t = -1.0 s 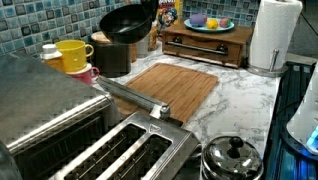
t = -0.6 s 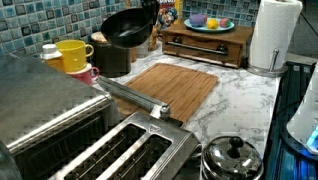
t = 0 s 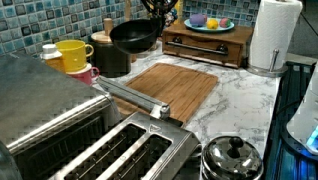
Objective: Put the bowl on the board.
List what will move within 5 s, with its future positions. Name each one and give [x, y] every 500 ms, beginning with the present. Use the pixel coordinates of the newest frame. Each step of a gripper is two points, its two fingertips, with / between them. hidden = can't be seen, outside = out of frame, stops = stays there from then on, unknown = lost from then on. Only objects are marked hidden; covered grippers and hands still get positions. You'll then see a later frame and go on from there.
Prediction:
black bowl: [135, 36] [163, 52] [176, 62] [179, 66] [179, 67] stops
robot gripper: [156, 33]/[160, 35] [180, 50]/[184, 51] [193, 60]/[197, 62] [196, 64]/[200, 66] [192, 65]/[202, 68] [189, 66]/[204, 70] [188, 66]/[202, 69] [187, 65]/[201, 69] stops

